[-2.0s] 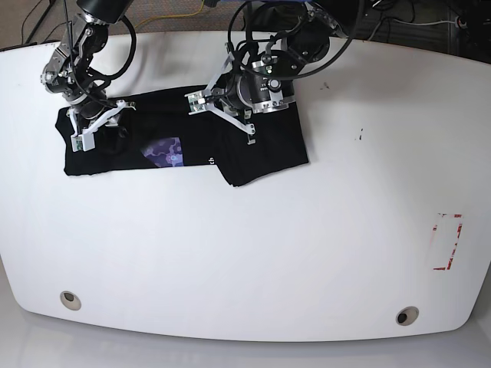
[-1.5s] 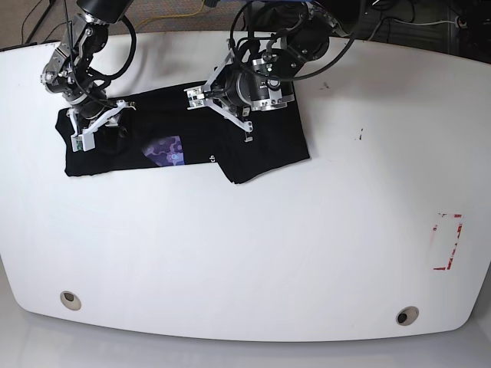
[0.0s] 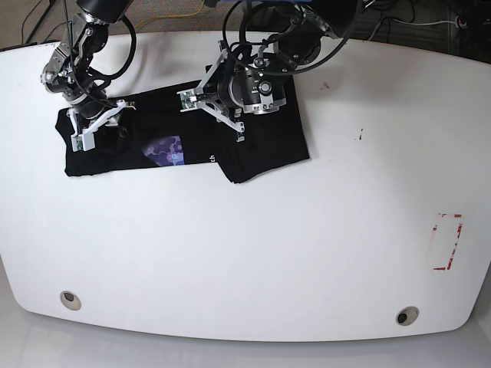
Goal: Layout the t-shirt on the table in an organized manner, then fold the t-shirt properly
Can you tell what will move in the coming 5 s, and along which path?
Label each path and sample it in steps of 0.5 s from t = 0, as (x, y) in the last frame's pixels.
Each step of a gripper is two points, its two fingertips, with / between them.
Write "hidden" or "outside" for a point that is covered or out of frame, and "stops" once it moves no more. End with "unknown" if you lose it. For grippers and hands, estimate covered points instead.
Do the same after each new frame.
robot's left gripper: (209, 102)/(206, 90) (209, 102)/(206, 90) (216, 109)/(213, 97) (219, 114)/(216, 103) (217, 109)/(217, 107) (210, 108)/(210, 106) (206, 94)/(206, 92) (206, 100)/(204, 90) (222, 122)/(219, 110) (263, 156)/(255, 146) (283, 156)/(275, 148)

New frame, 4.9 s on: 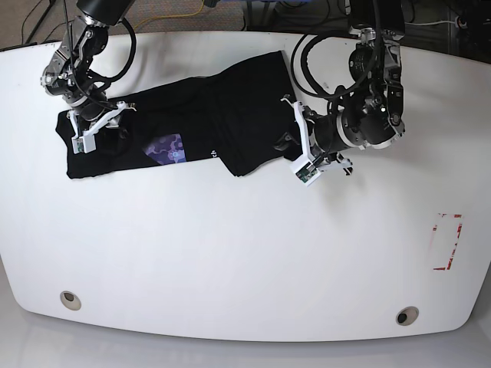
robot's left gripper: (283, 158)/(275, 149) (250, 152)/(240, 136) (232, 134)/(225, 116) (297, 137)/(286, 123) (287, 123)/(280, 113) (287, 121)/(283, 114) (315, 131)/(312, 124) (316, 134)/(313, 126) (304, 145)/(300, 138) (299, 160)/(294, 152) (315, 153)/(310, 147)
robot's right gripper: (130, 134)/(117, 134) (133, 135)/(120, 134) (135, 135)/(122, 134) (135, 135)/(122, 134) (135, 135)/(122, 135) (135, 135)/(122, 134) (137, 135)/(123, 134) (142, 130)/(106, 133) (122, 149)/(83, 149) (93, 155)/(60, 148) (73, 159)/(49, 144)

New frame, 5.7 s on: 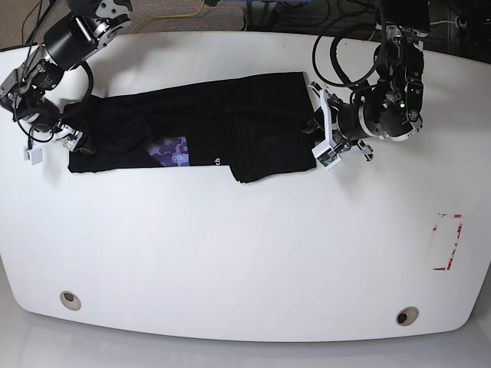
black printed t-shirt: (196, 127) (196, 127) (196, 127) (196, 126) (195, 125) (192, 124) (197, 126) (212, 130) (228, 131) (239, 133) (244, 132)
robot's left gripper: (307, 140)/(302, 133) (307, 141)/(302, 134) (307, 140)/(301, 134) (304, 137)/(298, 131) (291, 137)/(286, 131) (275, 129)/(270, 123) (277, 131)/(272, 126) (277, 132)/(273, 126) (274, 132)/(269, 127) (269, 132)/(265, 127) (269, 132)/(264, 127)
robot's right gripper: (91, 152)/(68, 138) (98, 151)/(73, 138) (100, 149)/(86, 141) (97, 142)/(94, 140) (96, 136)/(92, 134) (95, 134)/(91, 133) (91, 141)/(86, 140) (134, 156)/(128, 157) (193, 158)/(187, 160) (226, 152)/(221, 155) (248, 150)/(242, 153)

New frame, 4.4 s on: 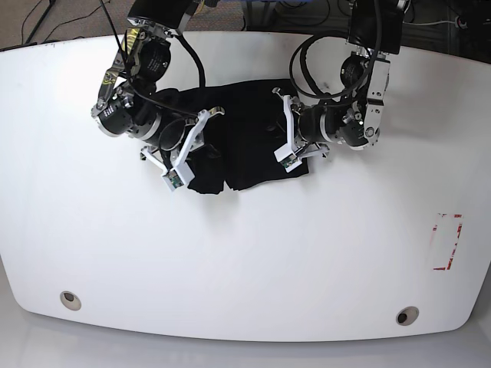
robot's left gripper: (270, 132)/(265, 127) (269, 132)/(264, 127) (269, 132)/(264, 127) (269, 132)/(264, 127) (264, 131)/(259, 126) (273, 143)/(267, 137) (287, 158)/(275, 150) (373, 182)/(361, 176) (445, 185)/(432, 180) (449, 169)/(437, 165) (444, 159)/(431, 155)
robot's right gripper: (220, 155)/(215, 157) (242, 149)/(237, 152) (258, 148)/(253, 152) (262, 145)/(257, 148) (269, 139)/(251, 154) (271, 134)/(250, 150) (263, 136)/(242, 151) (259, 148)/(238, 162) (287, 152)/(268, 169) (308, 143)/(290, 166) (304, 141)/(287, 163)

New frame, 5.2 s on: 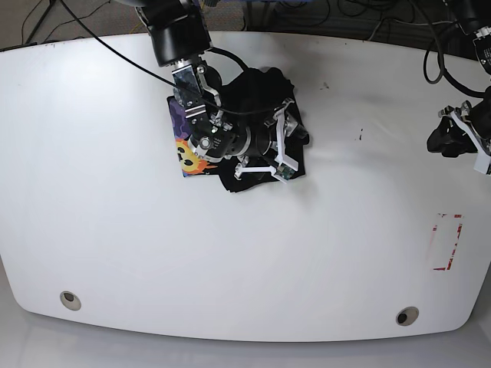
robot's left gripper: (443, 159)/(431, 155) (444, 160)/(431, 156) (443, 160)/(430, 155) (443, 160)/(430, 155) (438, 159)/(425, 154) (427, 156)/(415, 151) (373, 159)/(361, 148) (334, 149)/(322, 138) (335, 151)/(322, 139) (324, 154)/(312, 141) (250, 134)/(241, 118)
robot's right gripper: (303, 138)/(286, 159) (295, 148)/(294, 149) (291, 166)/(290, 167) (287, 180)/(285, 182) (300, 182)/(298, 184) (313, 172)/(288, 202) (266, 166)/(237, 196) (219, 142)/(200, 156) (220, 121)/(205, 129) (198, 143)/(181, 154) (199, 173)/(182, 184)

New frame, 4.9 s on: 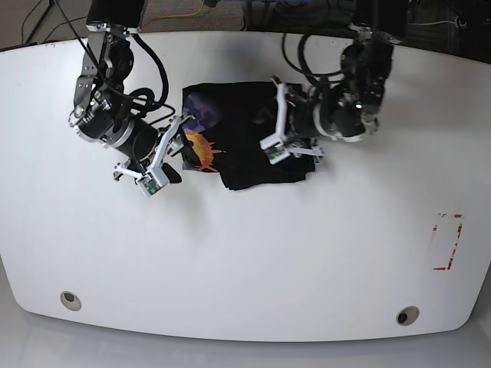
black printed t-shirt: (247, 133) (245, 132) (242, 130) (236, 133) (235, 136) (235, 139) (235, 140) (234, 141) (237, 139) stops
robot's left gripper: (263, 139)/(253, 123) (255, 121)/(246, 105) (273, 119)/(265, 103) (283, 157)/(274, 141) (294, 193)/(284, 177) (295, 142)/(285, 127) (292, 134)/(282, 120) (298, 169)/(288, 156) (304, 182)/(294, 168) (305, 205)/(293, 191) (282, 181)/(269, 167)
robot's right gripper: (197, 169)/(181, 180) (223, 162)/(208, 172) (217, 153)/(203, 160) (203, 135)/(188, 143) (202, 145)/(186, 156) (201, 132)/(185, 143) (210, 119)/(194, 128) (220, 114)/(205, 121) (231, 114)/(215, 122) (223, 130)/(206, 140) (217, 135)/(201, 145)

